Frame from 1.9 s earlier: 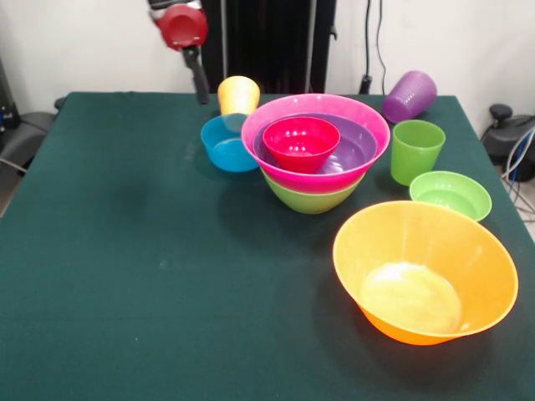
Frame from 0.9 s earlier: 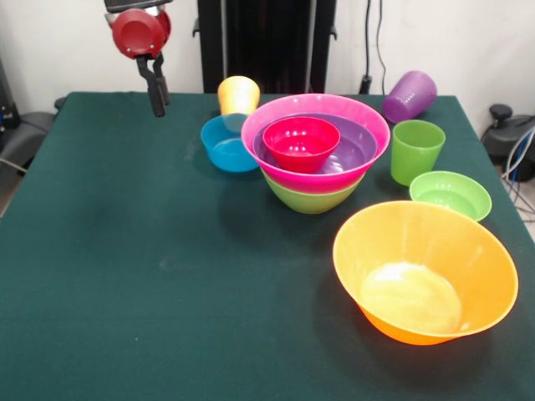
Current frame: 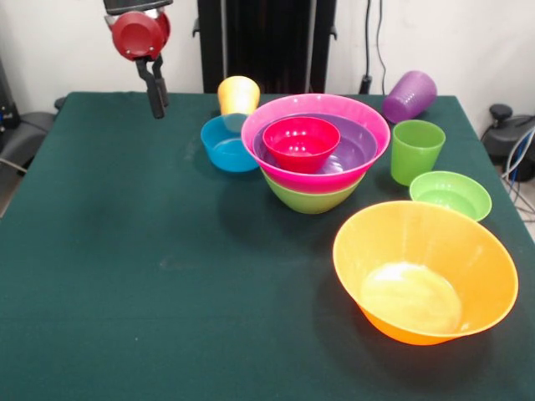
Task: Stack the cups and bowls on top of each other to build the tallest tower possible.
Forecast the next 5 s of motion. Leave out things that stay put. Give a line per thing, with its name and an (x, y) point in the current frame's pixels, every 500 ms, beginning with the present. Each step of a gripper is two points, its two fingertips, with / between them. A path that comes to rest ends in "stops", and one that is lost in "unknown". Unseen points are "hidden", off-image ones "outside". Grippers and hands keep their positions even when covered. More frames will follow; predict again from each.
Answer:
gripper: (167, 104)/(164, 113) (182, 109)/(179, 118) (202, 116)/(200, 126) (179, 120)/(174, 132) (175, 123)/(165, 135) (193, 125)/(176, 139) (201, 130)/(182, 144) (210, 133)/(192, 149) (222, 136)/(205, 152) (227, 137)/(211, 154) (220, 142)/(205, 158)

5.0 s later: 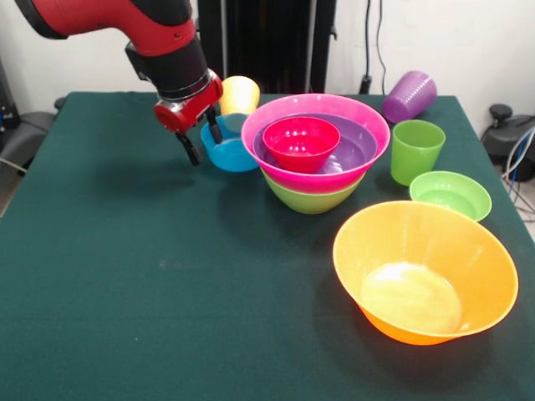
blue translucent bowl: (234, 143) (234, 143) (228, 139) (224, 137) (224, 137) (203, 137) (175, 114) (174, 99) (190, 86) (206, 93) (247, 118)
gripper: (220, 142)/(205, 158) (218, 143)/(203, 159) (211, 144)/(195, 159) (204, 151)/(204, 151) (204, 151)/(204, 151) (196, 149)/(196, 149) (150, 124)/(150, 124) (142, 102)/(142, 102) (156, 88)/(156, 88) (172, 92)/(172, 92) (218, 116)/(218, 116)

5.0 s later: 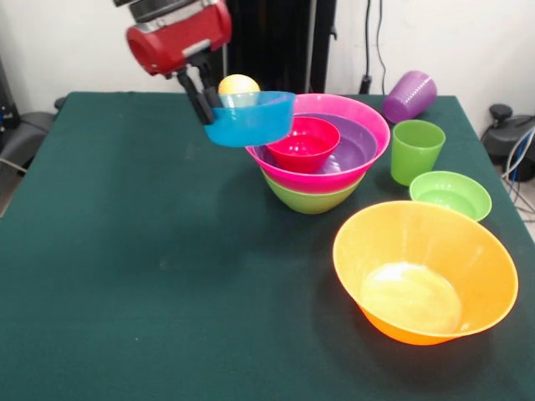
blue translucent bowl: (247, 118) (273, 108) (289, 105) (296, 114) (302, 124) stops
gripper: (220, 117)/(220, 117) (258, 110)/(258, 110) (266, 102)/(266, 102) (280, 116)/(280, 116) (283, 127)/(283, 127) (277, 132)/(277, 132) (279, 132)/(279, 132) (277, 131)/(275, 132) (285, 124)/(266, 138) (284, 123)/(264, 137) (258, 102)/(235, 116)

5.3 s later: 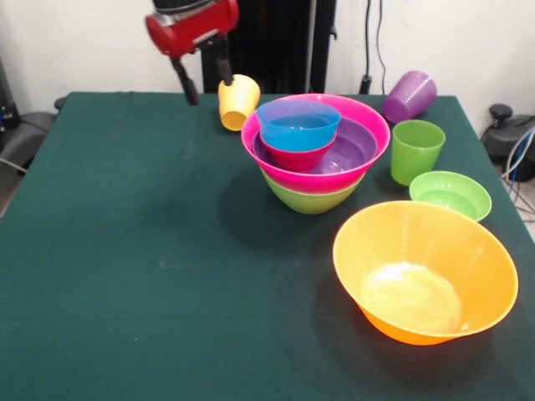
gripper: (233, 85)/(208, 100) (186, 93)/(159, 106) (177, 107)/(152, 121) (185, 113)/(162, 128) (193, 116)/(171, 131) stops

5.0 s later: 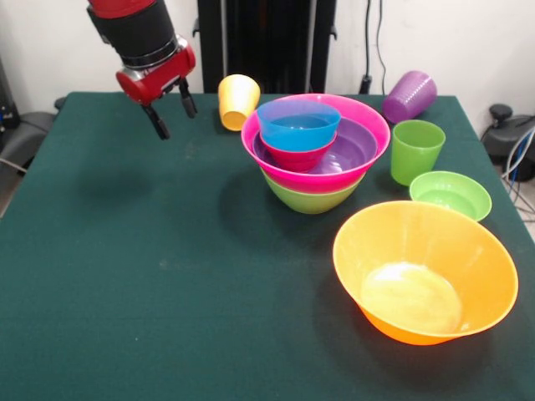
gripper: (193, 116)/(174, 132) (191, 109)/(173, 126) (186, 104)/(167, 122) (183, 84)/(162, 102) (183, 82)/(160, 99) (184, 99)/(158, 113) (209, 112)/(180, 125) (261, 119)/(233, 133) (290, 142)/(262, 153) (282, 157)/(254, 168) (275, 161)/(246, 173)

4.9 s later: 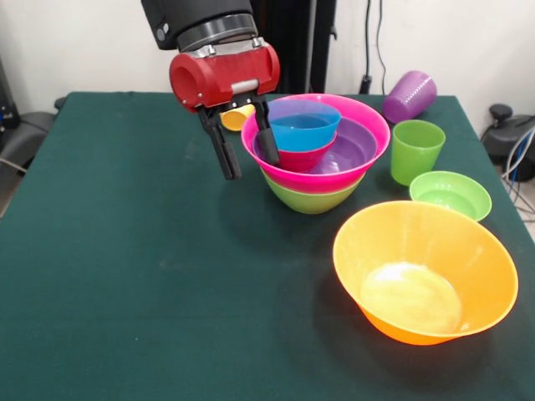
gripper: (274, 161)/(245, 172) (268, 160)/(238, 171) (255, 158)/(224, 169) (240, 148)/(206, 159) (282, 142)/(247, 157) (386, 164)/(354, 180) (450, 206)/(420, 224) (379, 227)/(344, 241) (312, 230)/(274, 241) (307, 232)/(270, 244) (303, 234)/(268, 247)

